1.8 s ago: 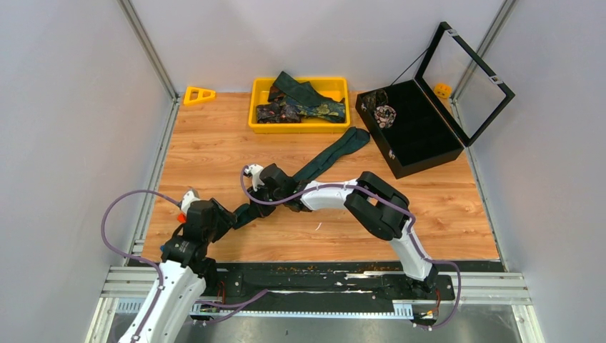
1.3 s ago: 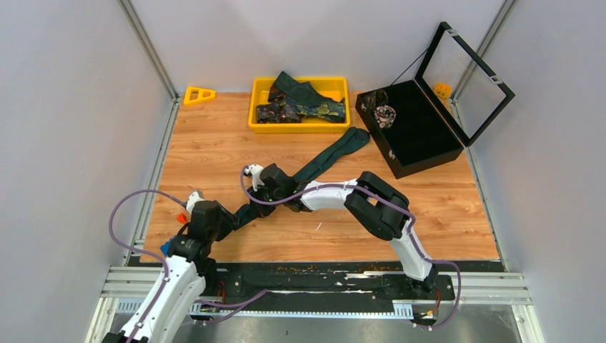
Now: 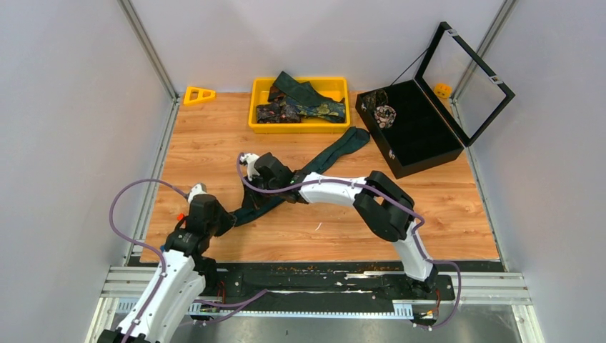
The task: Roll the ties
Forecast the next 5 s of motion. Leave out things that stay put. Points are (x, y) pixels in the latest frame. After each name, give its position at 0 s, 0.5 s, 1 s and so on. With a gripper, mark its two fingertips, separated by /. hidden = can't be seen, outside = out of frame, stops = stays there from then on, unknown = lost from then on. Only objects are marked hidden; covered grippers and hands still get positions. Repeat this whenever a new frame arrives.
robot's left gripper: (234, 218)/(234, 218) (232, 209)/(232, 209) (230, 208)/(230, 208) (231, 209)/(231, 209) (232, 208)/(232, 208) (233, 208)/(233, 208) (237, 210)/(237, 210) (243, 211)/(243, 211) (245, 210)/(245, 210) (243, 209)/(252, 205) (242, 204)/(253, 200)
robot's right gripper: (243, 206)/(244, 205) (247, 209)/(247, 208) (245, 204)/(246, 203) (248, 211)/(249, 211) (243, 208)/(244, 207) (241, 210)/(241, 209) (241, 213)/(242, 212) (246, 215)/(247, 214) (252, 211)/(254, 210) (259, 204)/(261, 203) (261, 203)/(263, 202)

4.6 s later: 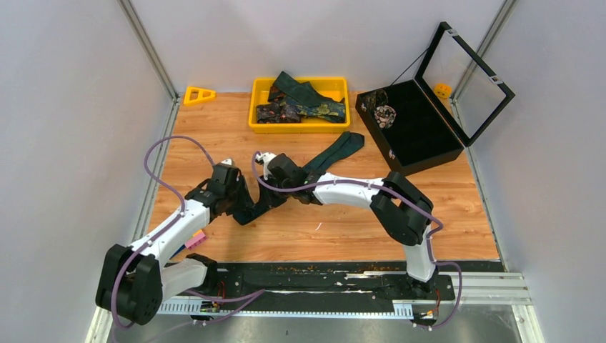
robot's left gripper: (242, 207)/(253, 203) (240, 204)/(252, 200) (217, 202)/(237, 193) (216, 210)/(235, 201) (221, 215)/(239, 206) (232, 222)/(247, 213) (237, 220)/(247, 213) (242, 216)/(248, 211) (248, 211)/(248, 211) (244, 206)/(244, 206) (240, 210)/(240, 210)
robot's right gripper: (260, 205)/(262, 203) (260, 203)/(263, 201) (245, 203)/(248, 201) (241, 210)/(243, 208) (250, 211)/(252, 210) (252, 210)/(253, 209) (252, 209)/(253, 209) (252, 209)/(254, 209) (256, 211)/(258, 210) (256, 204)/(259, 203) (250, 204)/(253, 202)

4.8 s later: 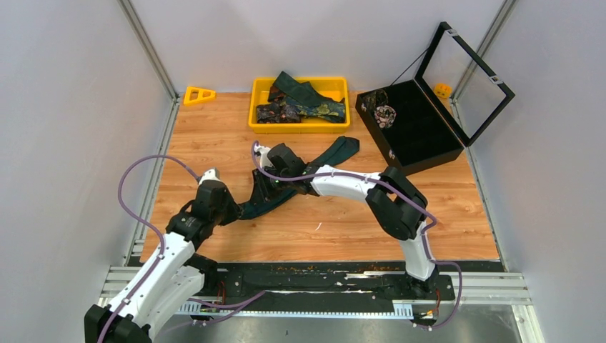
robot's left gripper: (241, 209)/(241, 209) (239, 212)/(239, 212) (240, 212)/(240, 212) (242, 210)/(242, 210) (245, 209)/(245, 209) (244, 207)/(255, 204) (244, 206)/(257, 202) (235, 197)/(257, 189) (213, 205)/(235, 194) (206, 214)/(227, 201) (213, 218)/(232, 206)
robot's right gripper: (251, 202)/(254, 200) (248, 218)/(251, 217) (244, 220)/(246, 219) (246, 220)/(247, 219) (259, 219)/(261, 218) (264, 218)/(266, 217) (263, 212)/(266, 211) (261, 212)/(263, 211) (242, 206)/(244, 204) (243, 211)/(245, 210) (250, 200)/(253, 199)

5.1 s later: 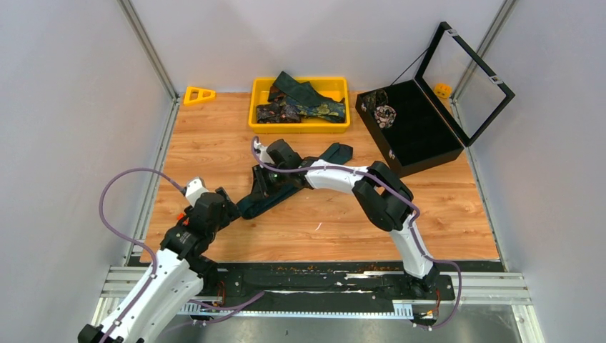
robot's left gripper: (216, 218)/(235, 206) (223, 217)/(242, 207) (220, 208)/(240, 199) (218, 208)/(231, 203) (224, 208)/(235, 205) (221, 205)/(234, 202) (229, 199)/(238, 197) (238, 203)/(244, 202) (232, 205)/(240, 202) (221, 198)/(236, 193) (217, 203)/(232, 195)
robot's right gripper: (250, 200)/(253, 199) (252, 200)/(255, 199) (255, 202)/(257, 201) (252, 199)/(255, 198) (263, 220)/(265, 218) (258, 219)/(259, 218) (256, 217)/(258, 216) (252, 216)/(254, 215) (256, 221)/(258, 220) (247, 209)/(249, 207) (248, 200)/(250, 199)

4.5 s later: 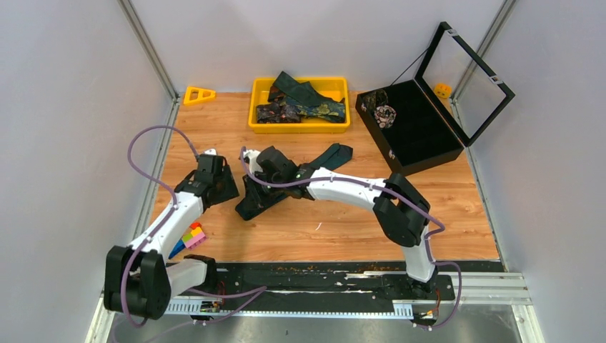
dark green tie: (294, 183) (295, 183) (295, 183) (295, 183) (296, 183) (298, 182) (300, 182) (299, 186) (295, 193) (291, 197) (286, 201)
robot's left gripper: (220, 198)/(235, 193) (217, 203)/(233, 196) (225, 209)/(241, 201) (235, 215)/(249, 207) (240, 212)/(250, 204) (244, 205)/(250, 200) (249, 200)/(251, 199) (246, 207)/(248, 206) (241, 211)/(243, 210) (237, 208)/(240, 207) (235, 209)/(237, 209)
robot's right gripper: (246, 207)/(248, 205) (249, 201)/(251, 199) (254, 202)/(256, 201) (255, 203)/(256, 202) (255, 203)/(256, 202) (255, 202)/(256, 201) (256, 200)/(257, 200) (256, 205)/(258, 204) (253, 210)/(256, 209) (250, 214)/(252, 213) (241, 220)/(243, 218)

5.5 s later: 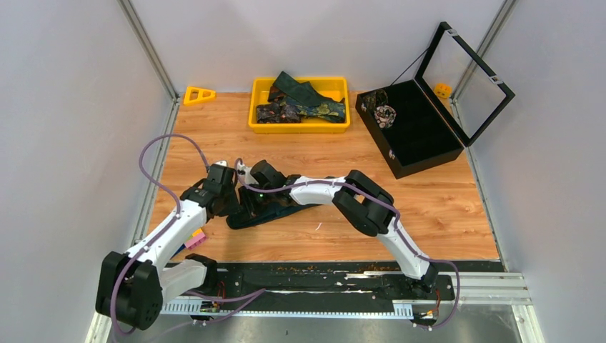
robot's left gripper: (235, 209)/(237, 209) (239, 209)/(241, 209) (246, 208)/(248, 207) (245, 210)/(247, 209) (246, 211)/(249, 211) (250, 213)/(254, 212) (252, 213)/(264, 211) (251, 215)/(264, 212) (246, 211)/(265, 206) (228, 207)/(249, 200) (223, 215)/(244, 208)
robot's right gripper: (239, 221)/(241, 220) (243, 220)/(245, 219) (262, 218)/(265, 217) (268, 214)/(271, 213) (269, 217)/(272, 216) (268, 216)/(270, 215) (268, 216)/(270, 215) (269, 215)/(272, 214) (267, 206)/(270, 205) (258, 214)/(261, 213) (249, 222)/(251, 220)

